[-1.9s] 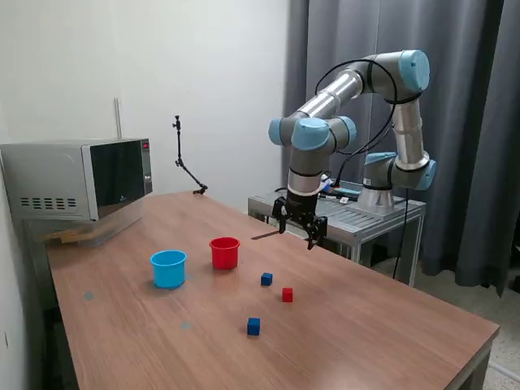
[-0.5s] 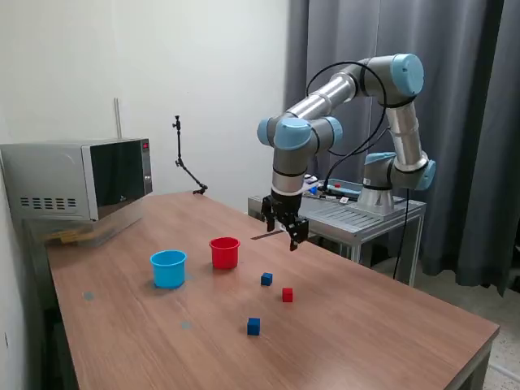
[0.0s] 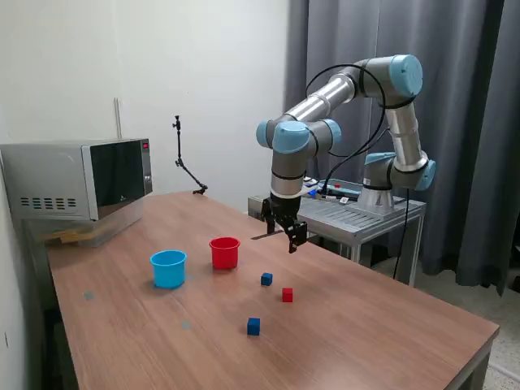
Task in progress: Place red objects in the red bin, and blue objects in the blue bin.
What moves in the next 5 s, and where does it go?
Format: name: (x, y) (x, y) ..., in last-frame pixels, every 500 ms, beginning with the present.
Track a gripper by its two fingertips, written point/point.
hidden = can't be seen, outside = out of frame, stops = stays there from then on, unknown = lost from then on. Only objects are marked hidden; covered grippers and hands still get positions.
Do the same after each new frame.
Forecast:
gripper: (272, 234)/(292, 251) (272, 234)/(292, 251) (278, 235)/(301, 252) (280, 244)/(303, 264) (279, 268)/(297, 292) (281, 271)/(298, 295) (284, 267)/(291, 292) (291, 275)/(295, 299) (296, 268)/(299, 290) stops

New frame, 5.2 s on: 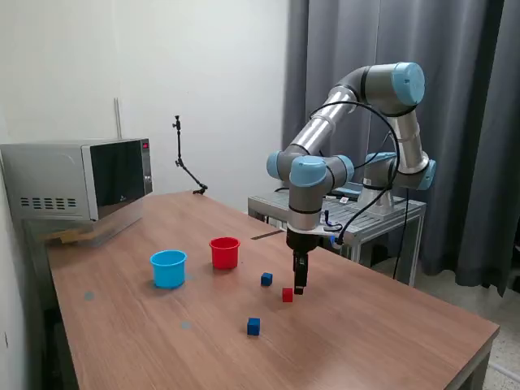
gripper: (298, 272)/(299, 293) (296, 278)/(297, 299) (294, 283)/(295, 303) (296, 285)/(297, 304) (295, 284)/(296, 304) (293, 283)/(294, 303) stops

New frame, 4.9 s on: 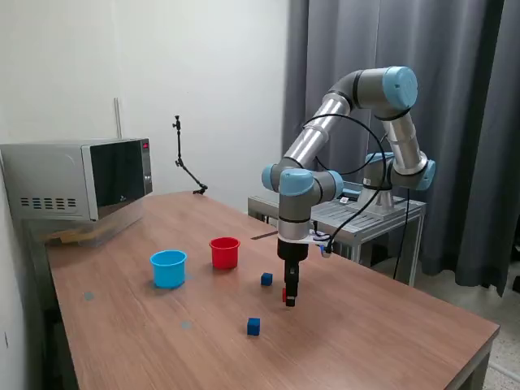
red cube: (288, 295) (288, 297) (277, 281) (266, 266) (253, 249) (236, 232) (233, 226) (234, 225) (236, 223) (235, 223) (231, 223)
gripper: (290, 286)/(290, 305) (290, 299)/(290, 299) (290, 299)/(290, 299) (280, 281)/(280, 281) (253, 251)/(253, 251) (238, 234)/(238, 234) (236, 229)/(236, 229) (241, 224)/(241, 224) (243, 225)/(243, 225) (236, 226)/(236, 226) (233, 226)/(233, 226)

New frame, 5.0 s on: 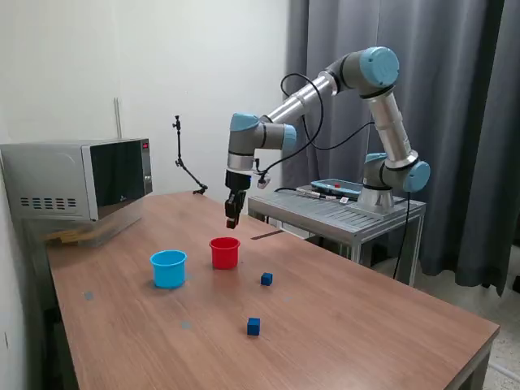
gripper: (233, 226)/(233, 226) (233, 228)/(233, 228) (231, 230)/(231, 230) (230, 230)/(230, 230) (231, 231)/(231, 231) (234, 226)/(229, 232) (237, 223)/(230, 234) (266, 236)/(268, 249) (286, 239)/(306, 248) (292, 236)/(317, 240) (296, 234)/(321, 235)

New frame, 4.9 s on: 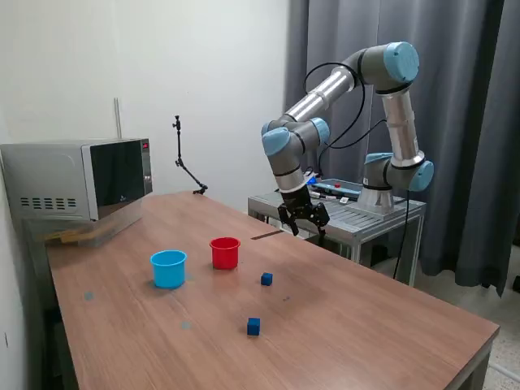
gripper: (297, 235)/(322, 236) (276, 228)/(303, 232) (259, 236)/(286, 243) (267, 247)/(294, 253) (269, 248)/(296, 254) (272, 253)/(299, 259) (268, 256)/(295, 263) (263, 258)/(289, 268) (265, 260)/(291, 270) stops

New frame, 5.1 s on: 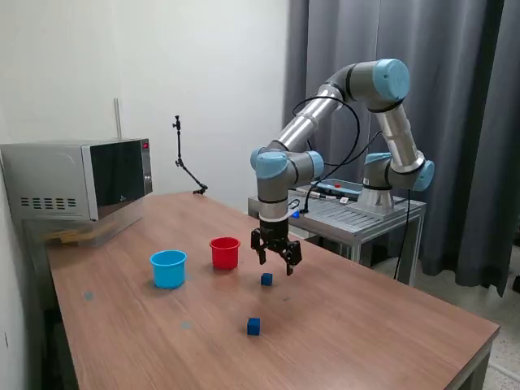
gripper: (264, 264)/(289, 274) (259, 269)/(284, 280) (254, 269)/(277, 280) (258, 269)/(281, 280) (264, 266)/(287, 277) (264, 265)/(285, 278) (265, 262)/(278, 278) (269, 261)/(272, 278) (270, 259)/(265, 276) (275, 262)/(263, 278) (277, 265)/(264, 281)

